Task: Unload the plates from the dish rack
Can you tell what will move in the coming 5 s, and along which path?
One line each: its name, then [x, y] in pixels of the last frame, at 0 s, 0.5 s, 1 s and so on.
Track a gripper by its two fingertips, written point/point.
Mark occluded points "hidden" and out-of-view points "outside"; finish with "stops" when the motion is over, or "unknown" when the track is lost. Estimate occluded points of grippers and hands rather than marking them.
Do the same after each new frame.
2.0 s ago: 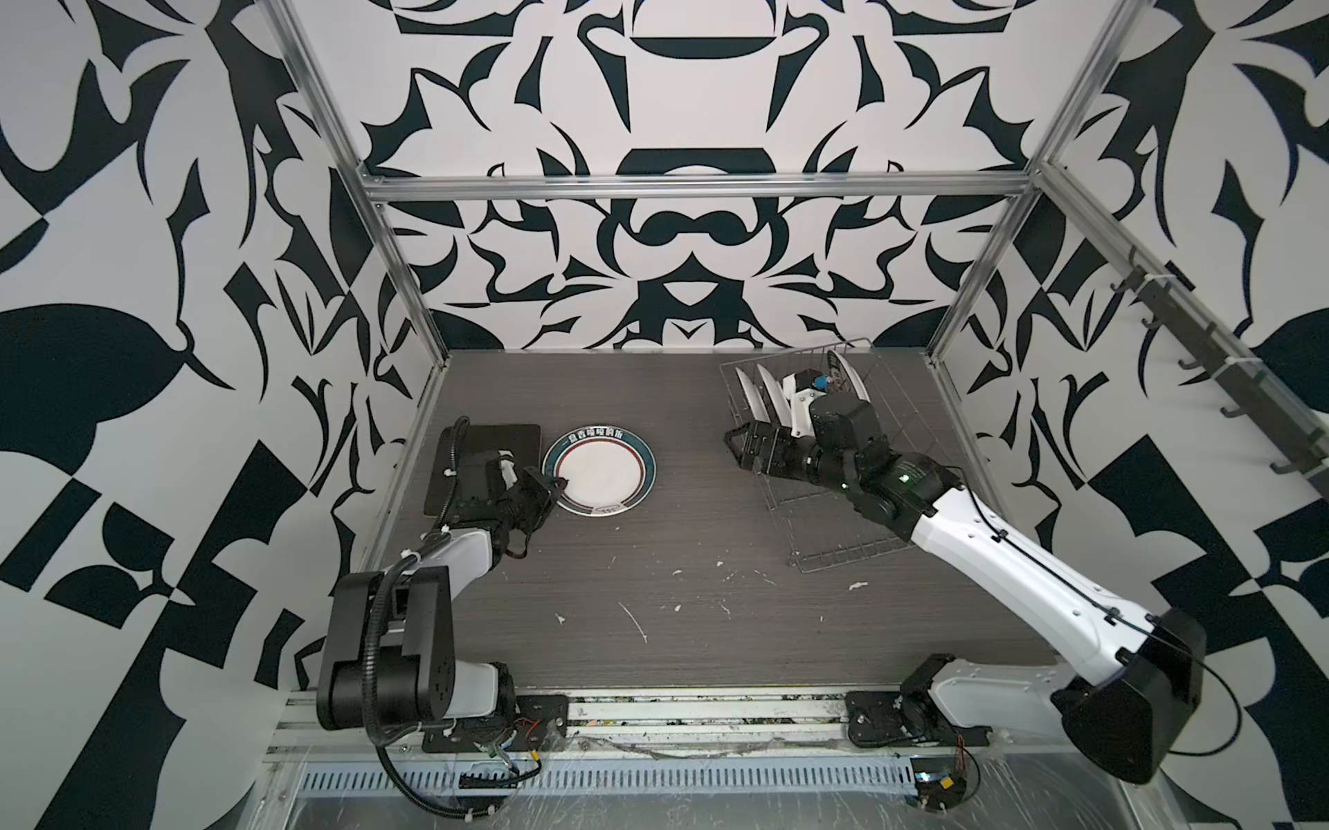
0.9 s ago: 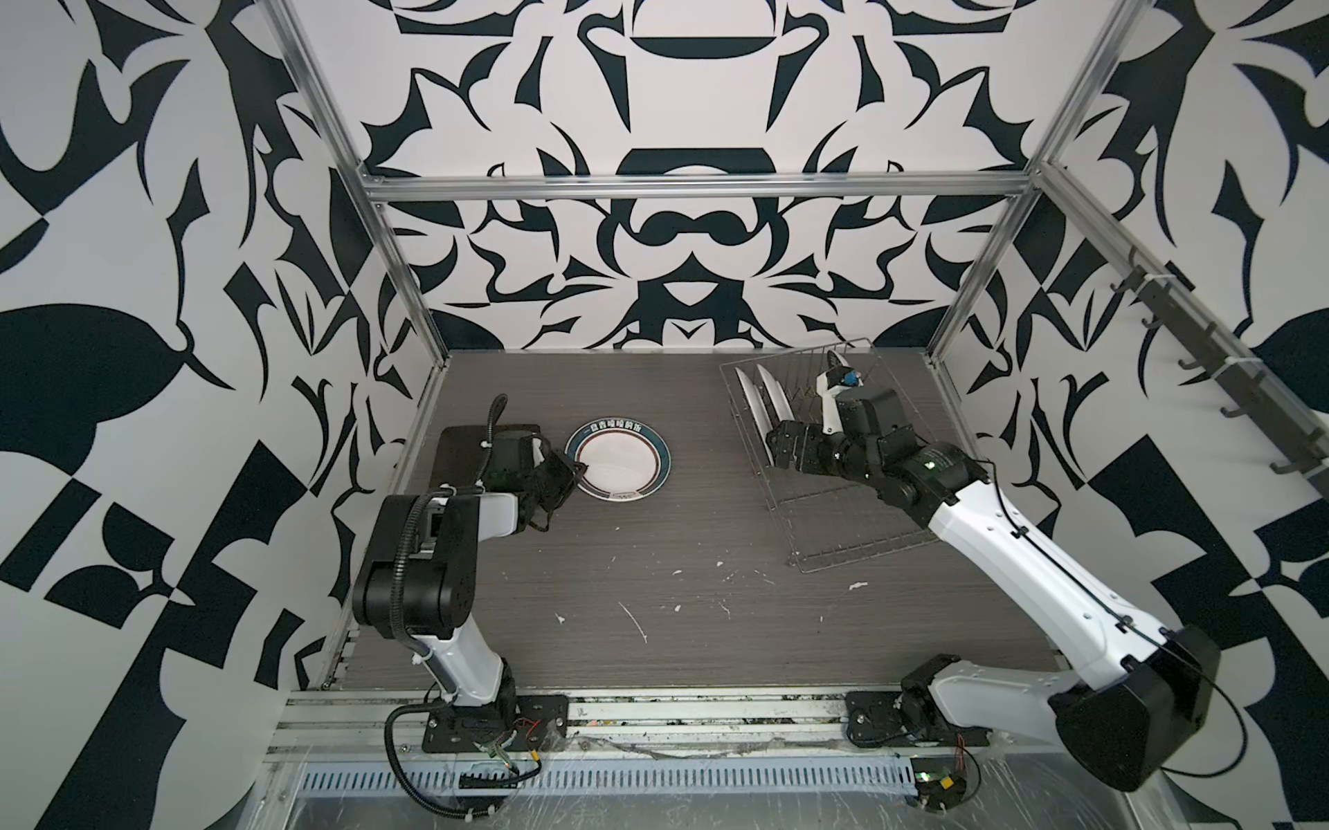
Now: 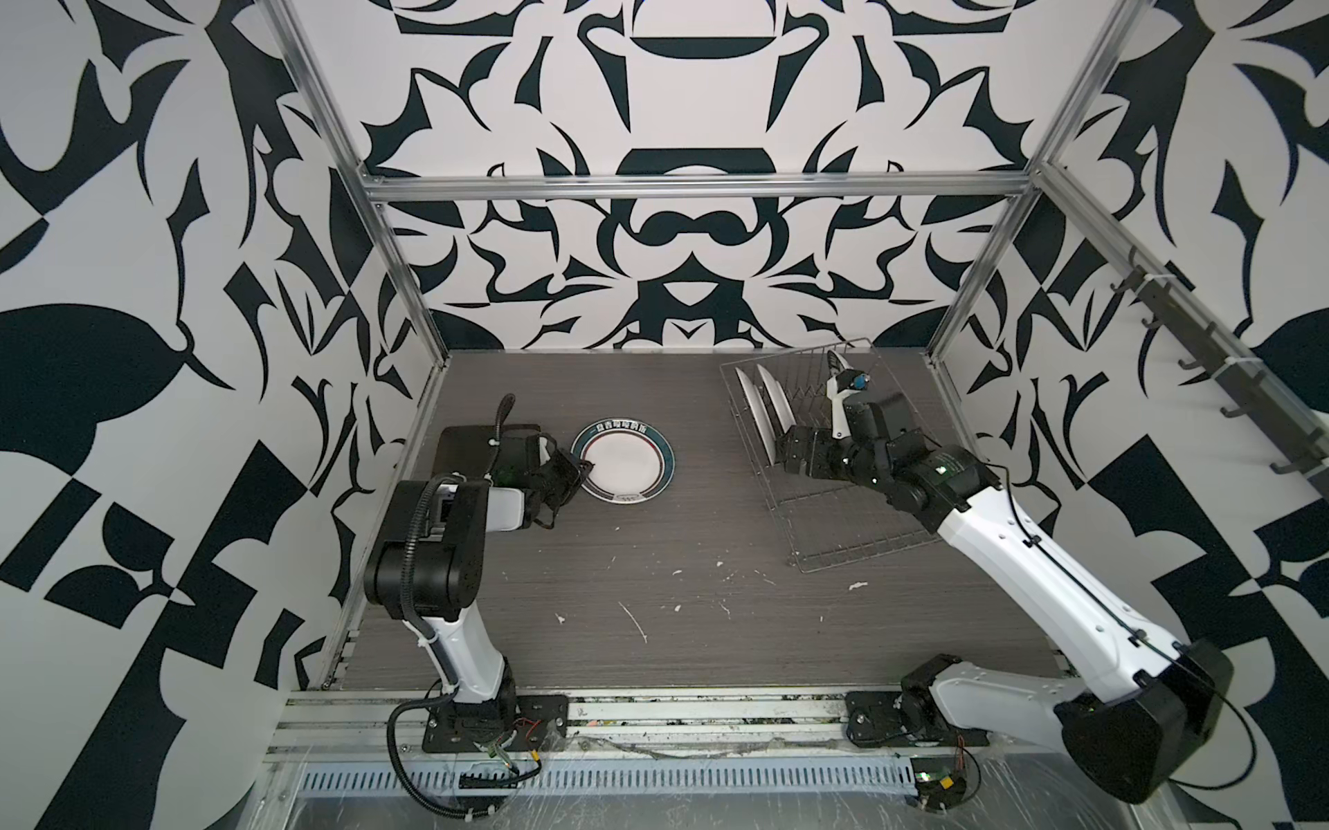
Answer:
robot's right gripper: [781, 442]/[835, 447] [785, 444]/[840, 449] [790, 443]/[846, 445] [796, 424]/[854, 421] [828, 406]/[871, 394] [840, 393]/[870, 381] [843, 399]/[866, 388] [857, 391]/[867, 386] [863, 387]/[867, 384] stops

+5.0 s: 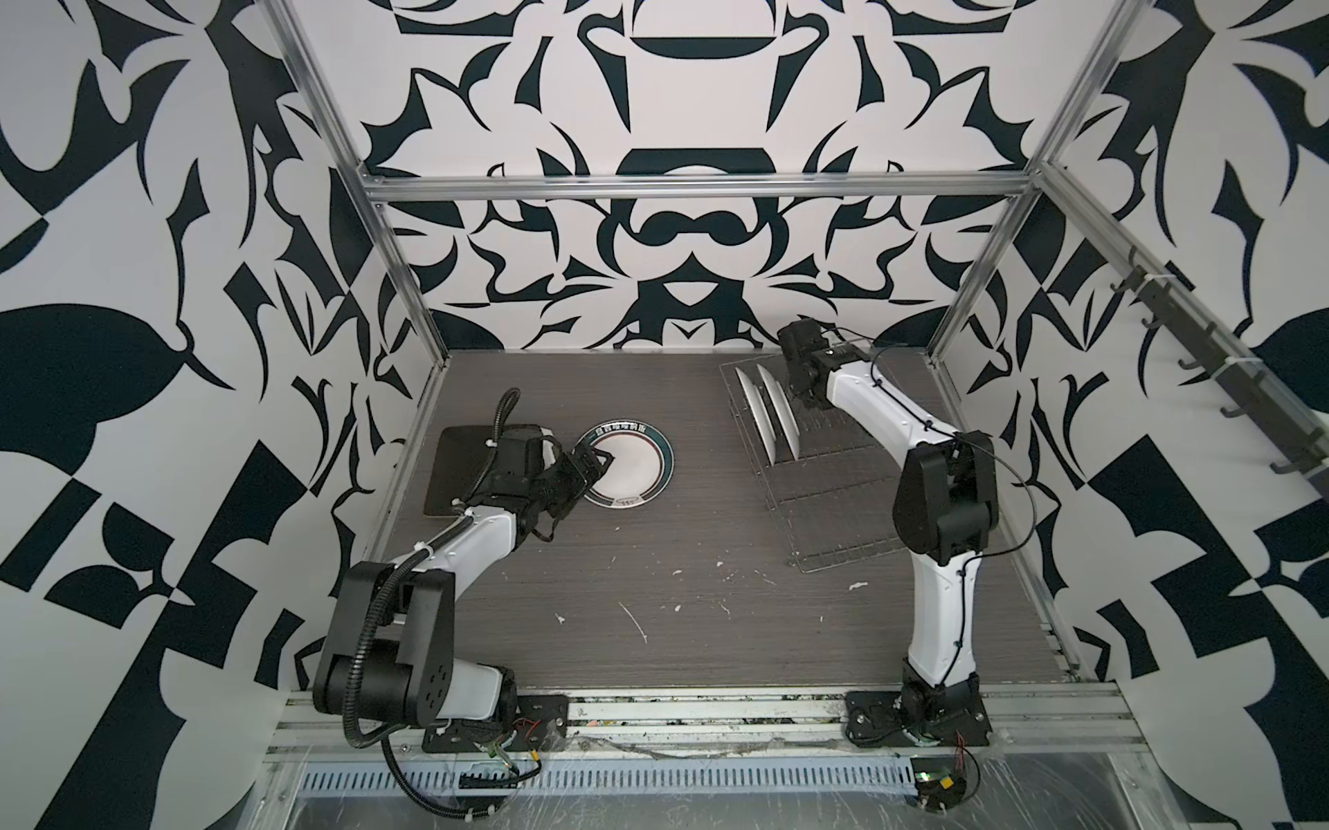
white plate with lettered green rim: [849, 384] [851, 378] [856, 369] [862, 362] [841, 349] [812, 392] [766, 434] [762, 442] [752, 445] [735, 449] [718, 450]
robot's left gripper: [586, 487]/[612, 458] [586, 485]/[613, 456] [586, 482]/[614, 454] [597, 475]/[628, 453] [608, 487]/[644, 469] [604, 491]/[641, 474] [620, 492]/[655, 475] [630, 487]/[661, 469] [633, 486]/[663, 467] [642, 486]/[670, 469] [648, 485]/[672, 469]
robot's right gripper: [859, 380]/[862, 378] [860, 370]/[863, 367] [866, 355]/[869, 353] [874, 346]/[877, 344] [882, 358]/[887, 357] [850, 411]/[855, 411] [802, 457]/[805, 458] [791, 471]/[793, 473] [782, 476]/[784, 478] [764, 479]/[765, 481] [746, 480]/[747, 482]

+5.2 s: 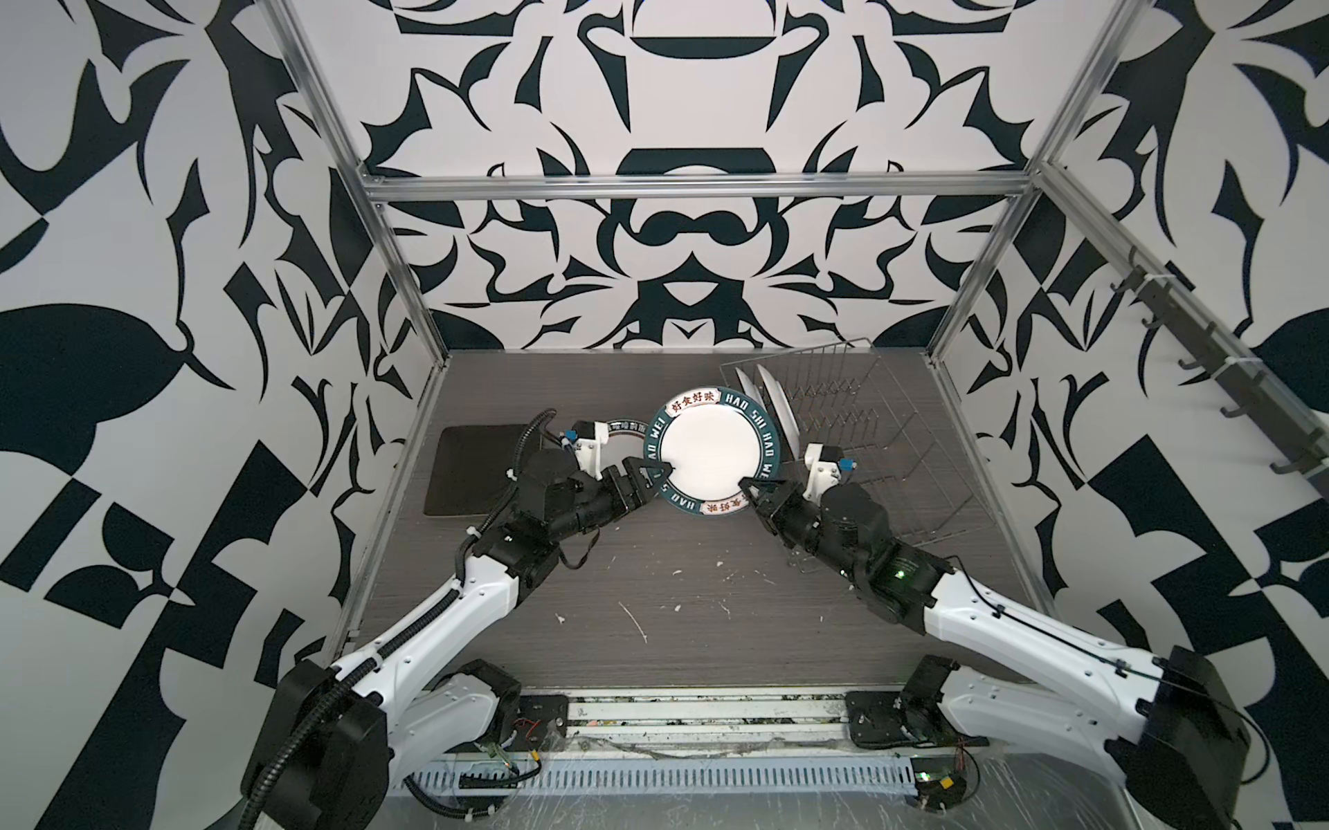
white plate with lettered green rim: [712, 450] [706, 456] [706, 463] [706, 468] [706, 471] [706, 471] [692, 454] [662, 435] [633, 447] [621, 453] [621, 459]
robot's left gripper: [650, 483]/[672, 469] [653, 482]/[669, 471] [655, 484]/[665, 477] [657, 482]/[663, 477] [658, 480]/[660, 479] [656, 481]/[658, 479] [647, 459]/[648, 457] [611, 441]/[612, 439] [594, 458]/[596, 456] [582, 460]/[584, 458] [581, 464]/[583, 463]
robot's right gripper: [742, 481]/[743, 483] [737, 486]/[738, 488] [737, 492]/[738, 494] [737, 496]/[739, 498] [738, 499]/[740, 501] [738, 489]/[746, 503] [740, 472]/[753, 490] [745, 454]/[758, 475] [736, 450]/[751, 469] stops

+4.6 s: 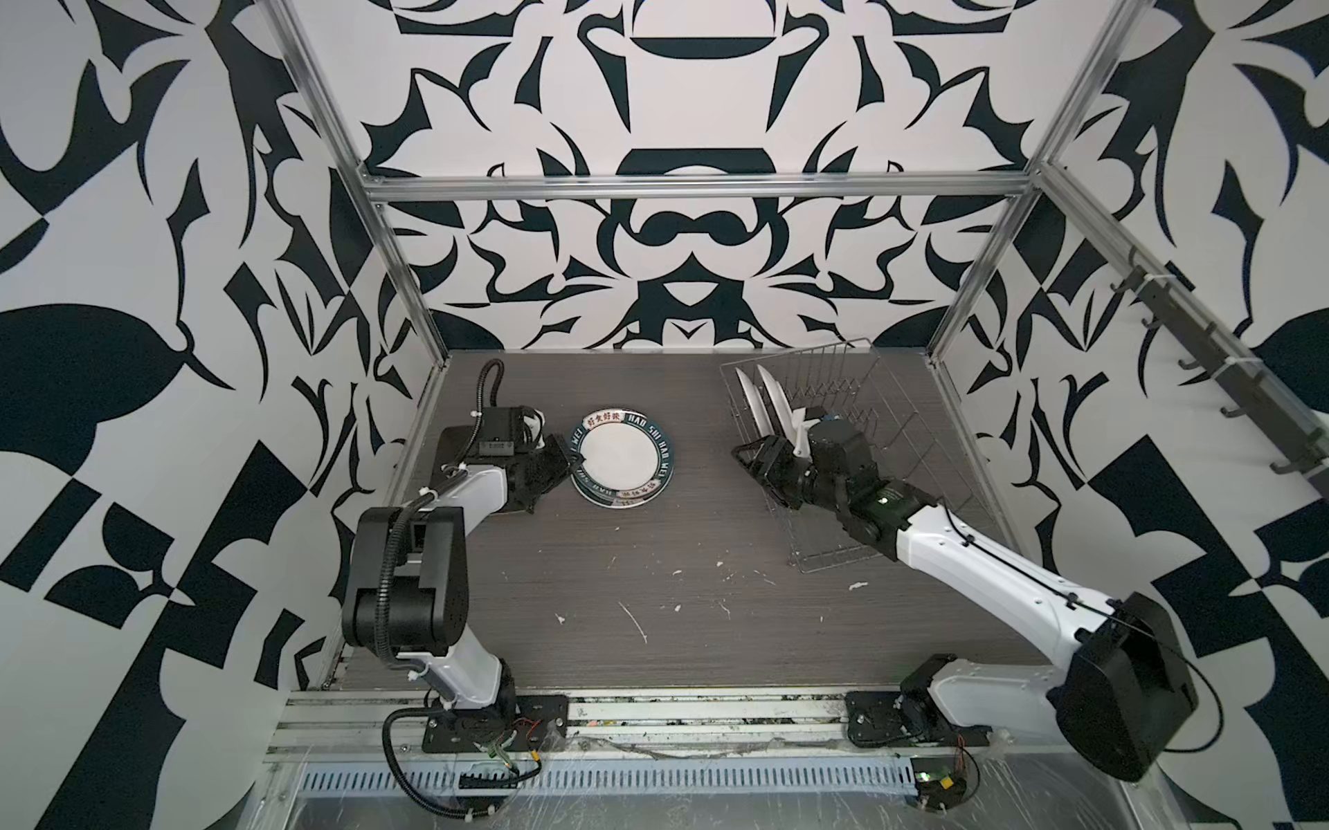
robot's left gripper: [580, 460]/[583, 458] [582, 465]/[584, 463] [582, 466]/[584, 464] [581, 467]/[585, 464] [579, 465]/[587, 457] [572, 471]/[590, 455] [565, 473]/[592, 452] [574, 471]/[602, 448] stops
robot's right gripper: [734, 451]/[751, 469] [734, 450]/[751, 469] [734, 451]/[751, 469] [735, 452]/[752, 470] [735, 452]/[752, 470] [735, 451]/[753, 469] [736, 450]/[753, 469] [739, 449]/[755, 467] [741, 449]/[758, 467] [772, 443]/[798, 456] [778, 439]/[812, 442]

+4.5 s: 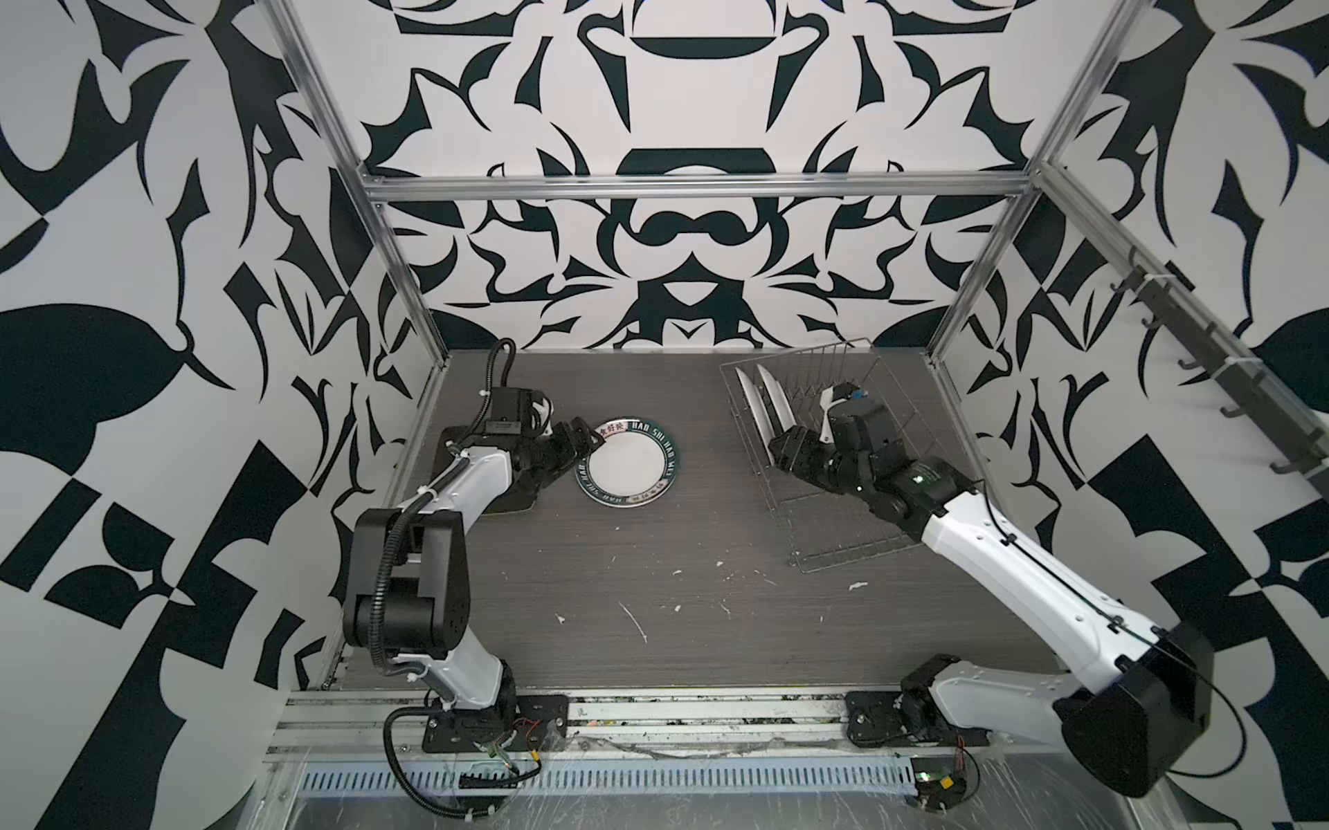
white plate with green and red rim: [779, 413] [779, 413] [779, 413] [779, 413] [779, 413] [779, 413] [780, 412] [779, 409] [774, 400] [770, 393] [770, 387]
robot's right gripper: [772, 443]/[798, 456] [778, 439]/[812, 442] [767, 416]/[802, 409] [771, 411]/[799, 401] [779, 411]/[801, 402] [779, 413]/[794, 407] [784, 411]/[790, 409] [794, 406]/[797, 405] [790, 401]/[792, 400] [788, 395]/[791, 393] [788, 385]/[791, 383]

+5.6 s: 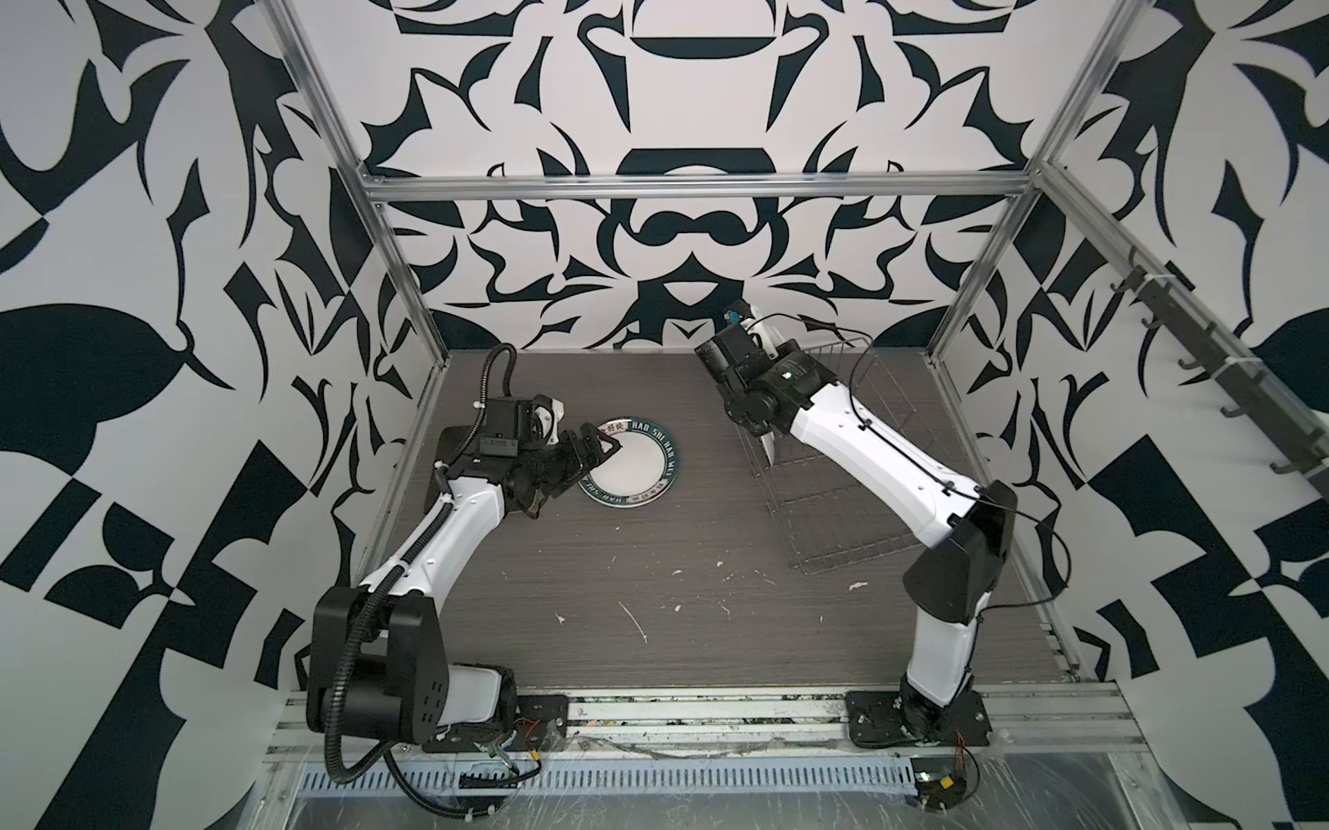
white plate with green and red rim: [775, 376] [776, 384] [777, 392] [749, 415] [721, 437] [700, 452] [692, 454] stops
robot's left gripper: [589, 469]/[620, 446] [598, 470]/[631, 450] [602, 488]/[635, 467] [610, 486]/[639, 465] [621, 481]/[647, 460] [627, 473]/[650, 450] [633, 464]/[650, 445] [636, 463]/[650, 446] [639, 462]/[649, 449] stops
robot's right gripper: [791, 358]/[794, 356] [816, 368]/[820, 366] [809, 407]/[814, 407] [779, 448]/[783, 448] [750, 467]/[754, 467] [736, 470]/[739, 470] [725, 474]/[728, 475] stops

